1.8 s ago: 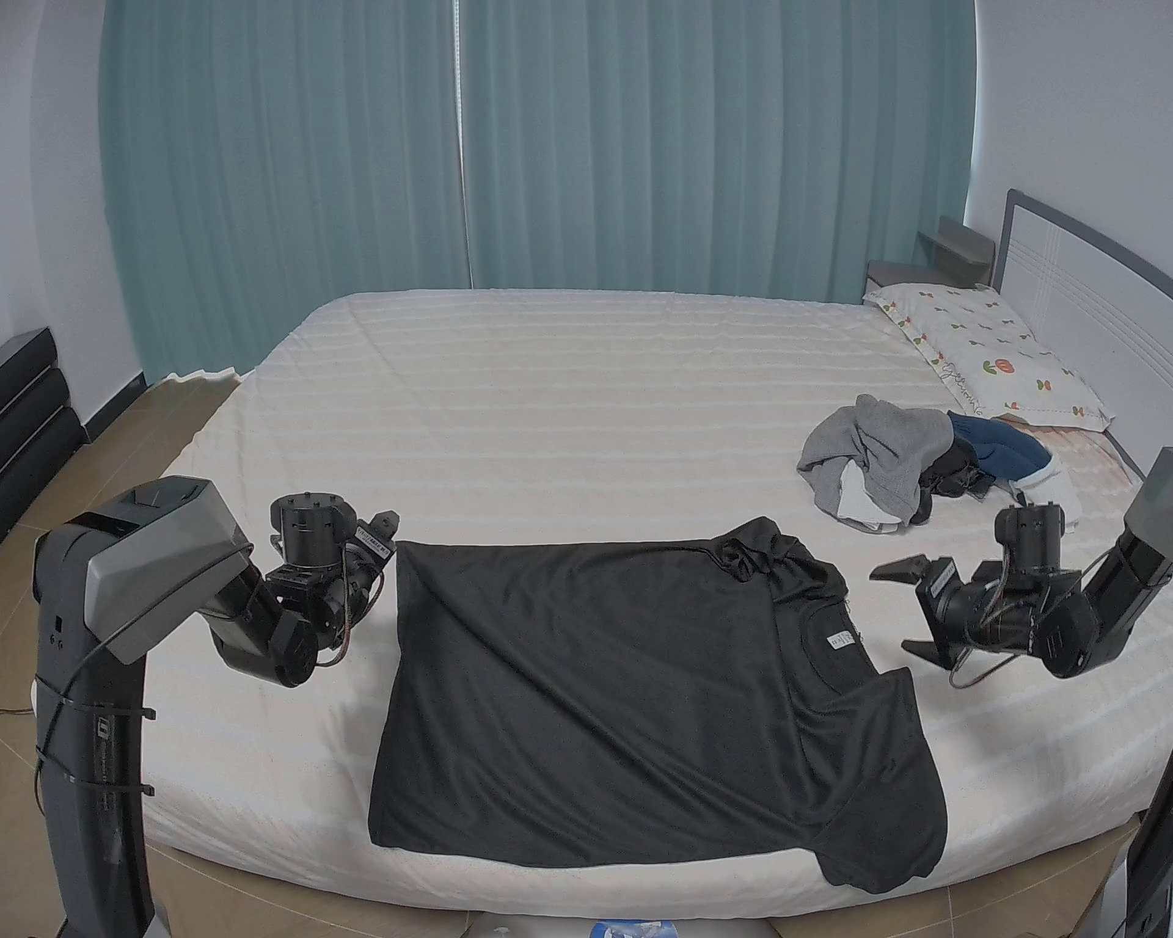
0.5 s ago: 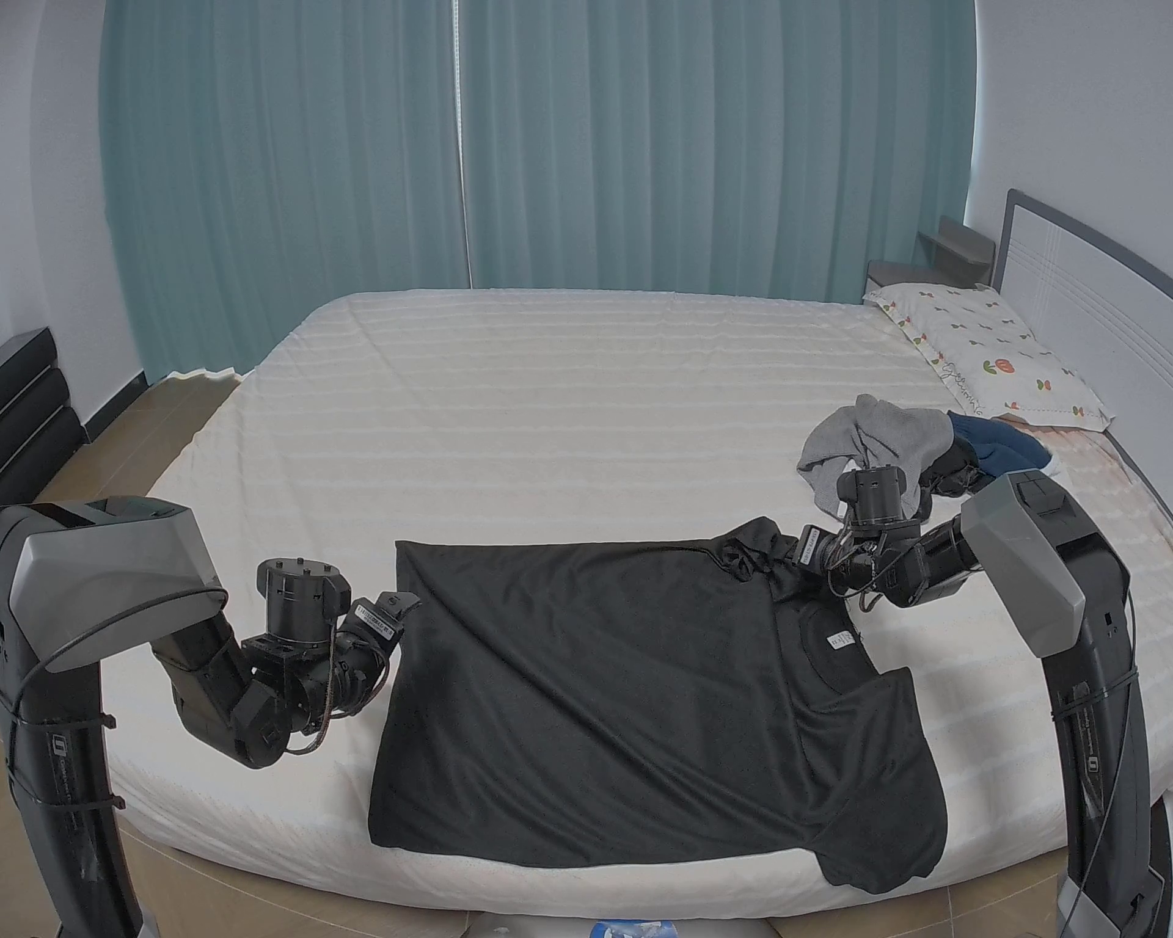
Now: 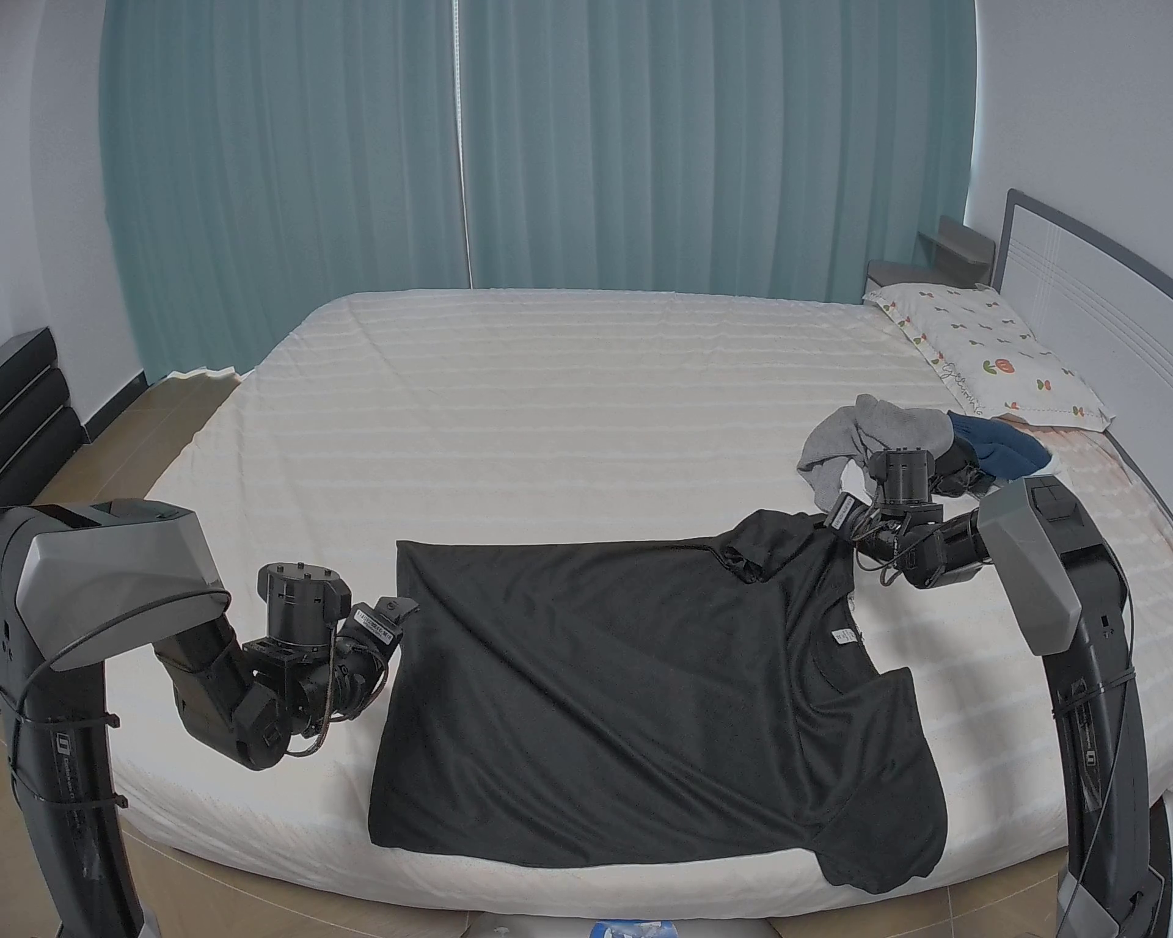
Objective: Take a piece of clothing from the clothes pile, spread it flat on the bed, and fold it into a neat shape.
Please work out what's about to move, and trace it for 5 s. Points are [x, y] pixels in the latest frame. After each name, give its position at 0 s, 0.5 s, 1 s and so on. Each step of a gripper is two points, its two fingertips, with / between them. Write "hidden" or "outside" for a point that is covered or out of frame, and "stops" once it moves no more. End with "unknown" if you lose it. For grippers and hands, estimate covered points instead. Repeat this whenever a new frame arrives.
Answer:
robot's left gripper: [375, 676]/[413, 608] [374, 679]/[411, 612] [372, 679]/[408, 612] [372, 683]/[408, 616] [372, 683]/[408, 616] [372, 683]/[408, 616] [371, 683]/[408, 616] [371, 683]/[407, 616] [371, 683]/[407, 616] [371, 682]/[407, 615] [364, 650]/[398, 582]
robot's right gripper: [848, 514]/[852, 517] [827, 475]/[870, 519] [754, 470]/[801, 520] [719, 526]/[770, 574] [715, 524]/[765, 569] [743, 430]/[783, 470] [784, 471]/[828, 509] [787, 489]/[837, 516] [804, 519]/[826, 528] [840, 518]/[843, 519] [858, 507]/[860, 509]

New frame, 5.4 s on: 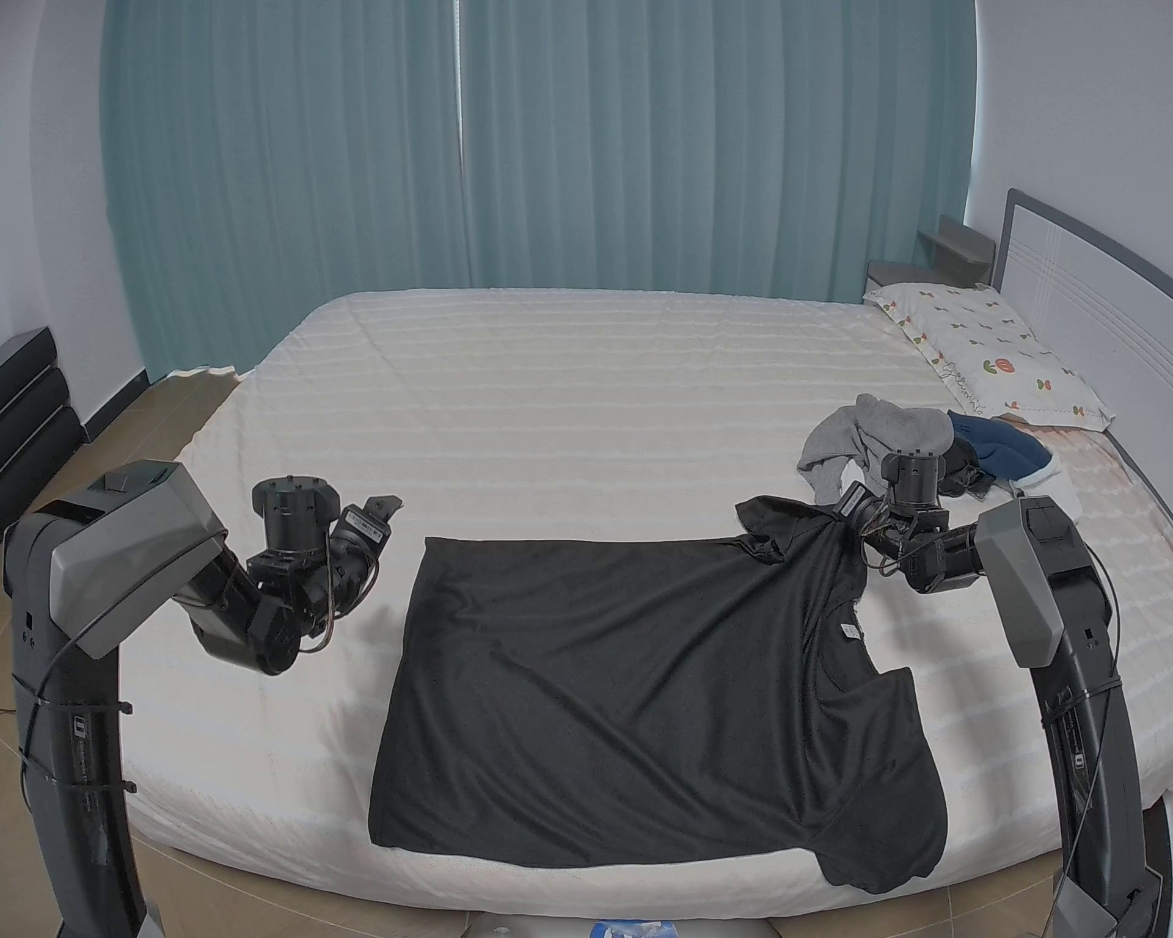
black T-shirt: [663, 703] [663, 703] [663, 703] [663, 699] [660, 686] [657, 682] [656, 689] [656, 688] [655, 686] [654, 672] [654, 647]
robot's left gripper: [364, 570]/[398, 504] [397, 553]/[436, 498] [412, 570]/[454, 520] [429, 551]/[431, 549] [390, 523]/[392, 520] [386, 527]/[388, 524] [380, 546]/[399, 521] [358, 543]/[398, 486] [342, 621]/[385, 557] [360, 719]/[406, 652] [357, 751]/[412, 696]
robot's right gripper: [852, 500]/[854, 502] [846, 499]/[848, 502] [846, 503]/[848, 505] [846, 500]/[848, 502] [844, 465]/[846, 467] [827, 485]/[829, 487] [814, 469]/[853, 511] [837, 515]/[877, 562] [877, 575]/[913, 631] [901, 598]/[918, 662] [902, 608]/[919, 672]

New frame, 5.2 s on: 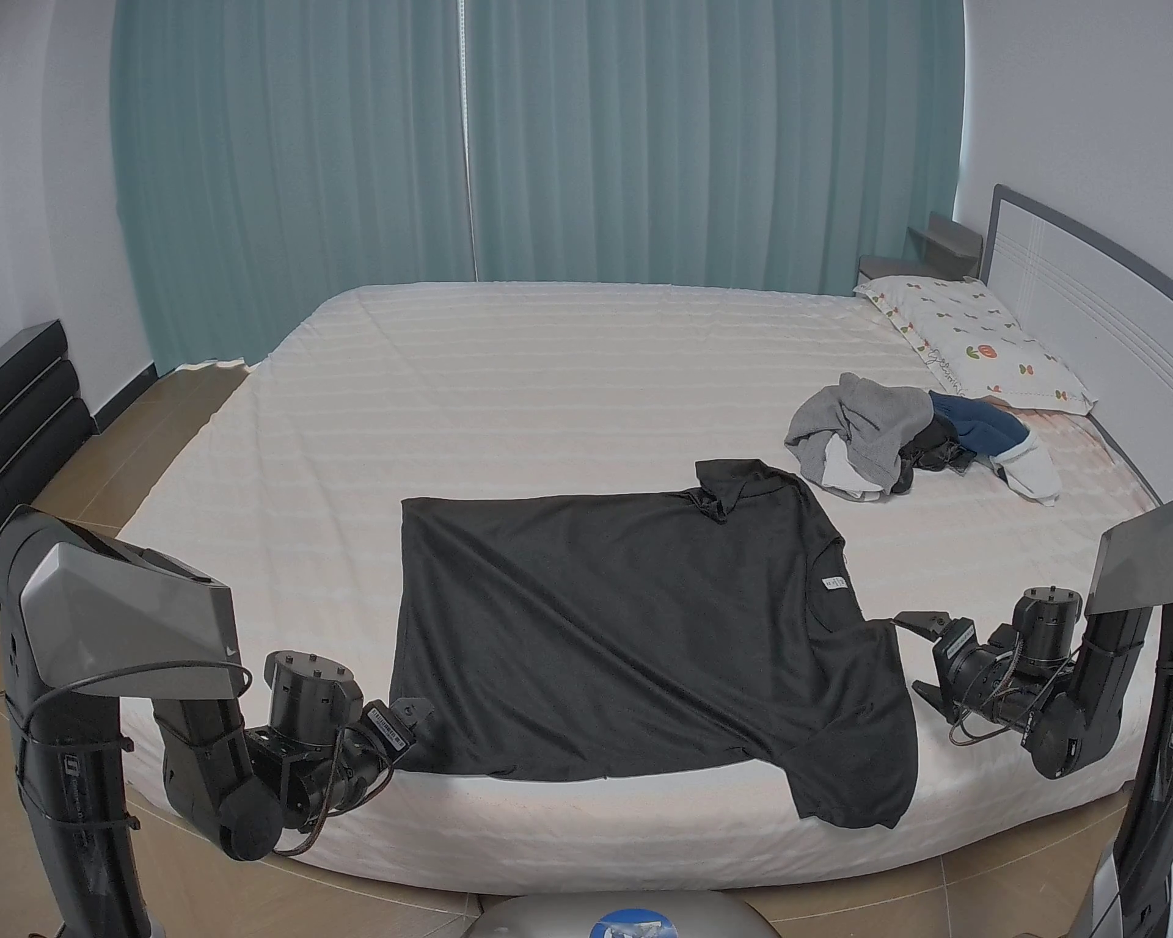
robot's left gripper: [368, 759]/[426, 707] [389, 752]/[414, 732] [375, 764]/[379, 762] [322, 746]/[326, 744] [341, 762]/[345, 761] [340, 762]/[344, 761] stops
robot's right gripper: [901, 612]/[918, 676] [896, 618]/[915, 680] [888, 643]/[920, 693] [883, 675]/[923, 718] [864, 719]/[911, 750] [898, 763]/[901, 764] [917, 763]/[921, 764] [858, 705]/[905, 733] [854, 717]/[902, 744] [875, 735]/[880, 738] [908, 755]/[910, 756]

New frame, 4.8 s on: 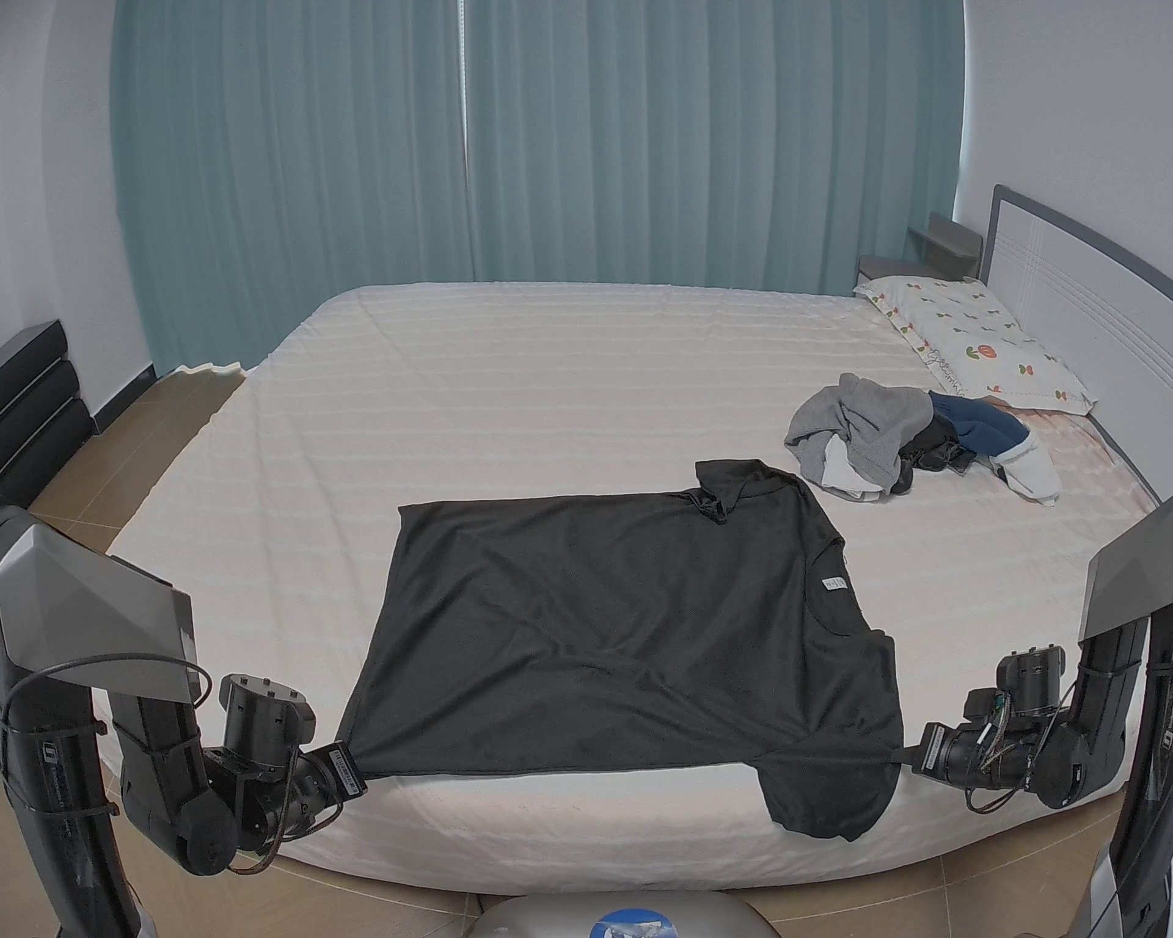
robot's left gripper: [336, 767]/[340, 766] [324, 781]/[328, 780] [313, 798]/[317, 797] [316, 802]/[321, 801] [317, 800]/[321, 800] [317, 793]/[322, 793] stops
robot's right gripper: [897, 749]/[900, 750] [914, 773]/[917, 774] [913, 787]/[916, 788] [889, 767]/[939, 775] [890, 679]/[934, 707] [879, 658]/[914, 684] [895, 646]/[898, 648] [890, 614]/[912, 631] [895, 690]/[934, 715] [867, 767]/[911, 776] [850, 765]/[895, 774]

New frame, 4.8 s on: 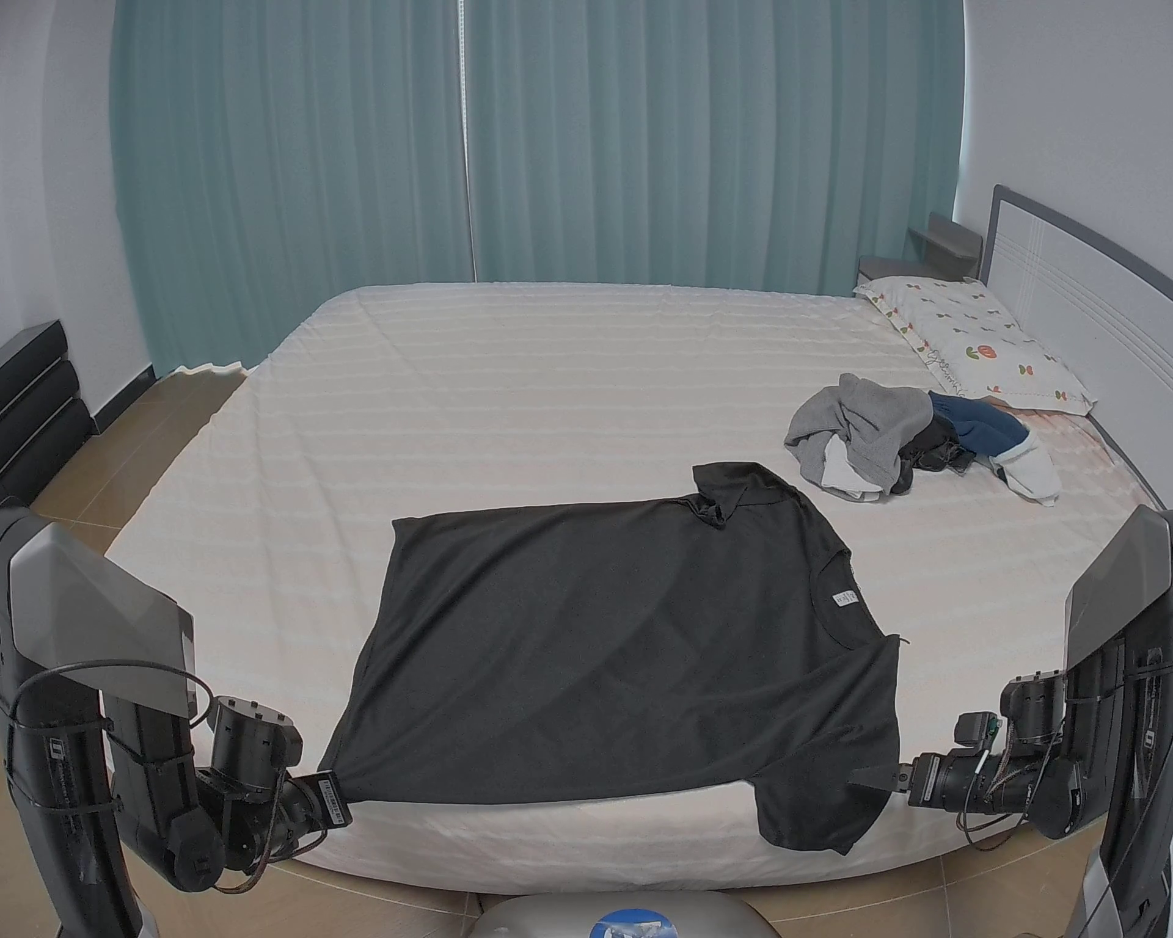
black T-shirt: [632, 656] [632, 656] [634, 656] [636, 660] [634, 683] [637, 708] [639, 680] [637, 668] stops
robot's left gripper: [319, 790]/[324, 789] [319, 790]/[323, 789] [318, 790]/[323, 789] [310, 786]/[314, 785] [300, 810]/[304, 810] [292, 850]/[297, 851] [301, 761]/[306, 760] [295, 706]/[299, 705] [293, 700]/[297, 698] [290, 694]/[294, 692] [301, 717]/[305, 715]
robot's right gripper: [852, 768]/[897, 777] [884, 767]/[891, 768] [900, 767]/[902, 768] [910, 803]/[913, 803] [928, 827]/[931, 828] [942, 844]/[945, 844] [953, 773]/[956, 773] [946, 698]/[949, 698] [941, 679]/[944, 680] [940, 682]/[943, 683] [955, 706]/[958, 706]

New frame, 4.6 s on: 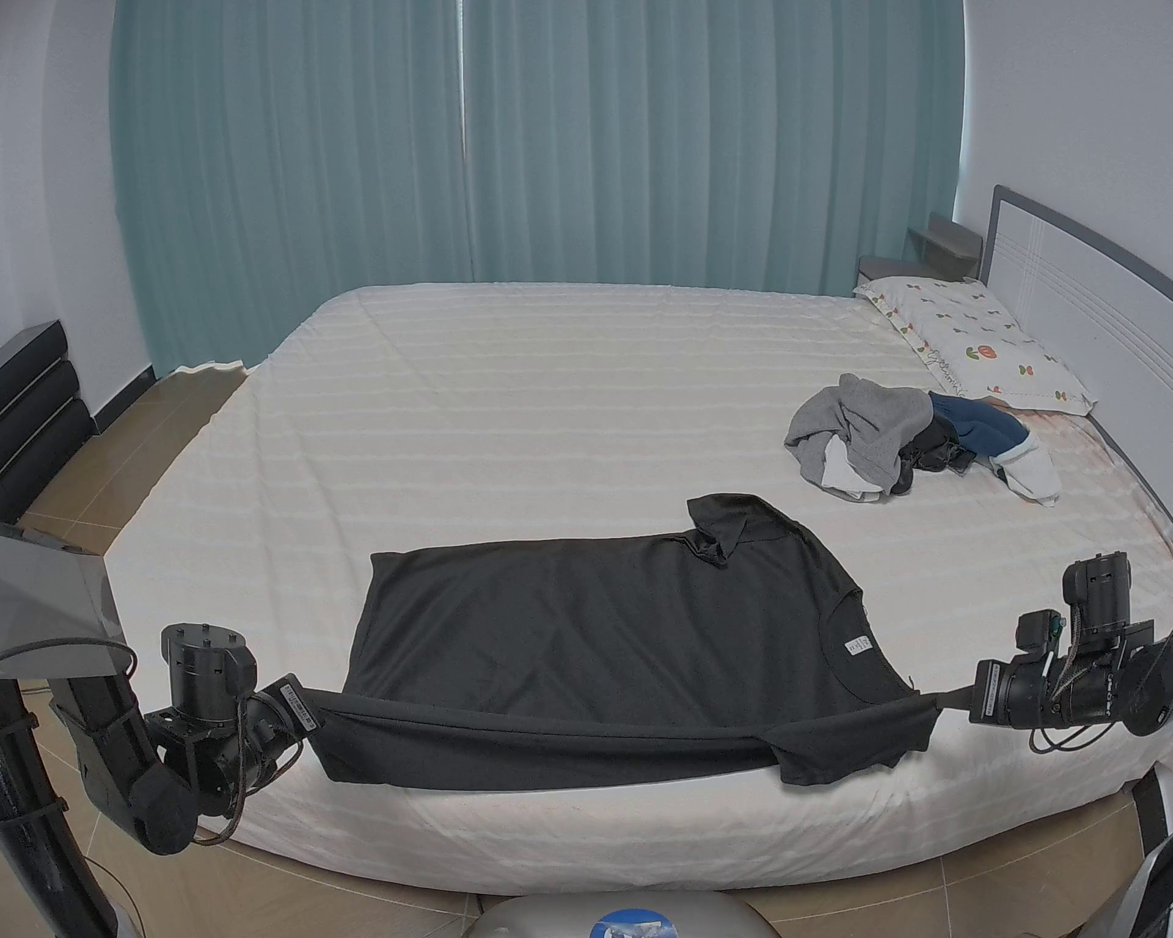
black T-shirt: [636, 661] [635, 661] [633, 658] [630, 654] [629, 652] [629, 652] [629, 654] [629, 673] [629, 700] stops
robot's left gripper: [292, 699]/[296, 697] [301, 707]/[306, 706] [312, 677]/[316, 675] [315, 665]/[319, 663] [330, 656]/[334, 654] [332, 662]/[347, 652] [299, 673]/[356, 626] [315, 666]/[364, 610] [318, 701]/[371, 659] [329, 716]/[382, 678] [345, 719]/[348, 717]
robot's right gripper: [943, 693]/[946, 694] [954, 695]/[957, 696] [932, 661]/[935, 661] [922, 656]/[925, 657] [897, 633]/[900, 634] [870, 632]/[885, 637] [853, 606]/[903, 648] [855, 598]/[889, 654] [851, 615]/[886, 670] stops

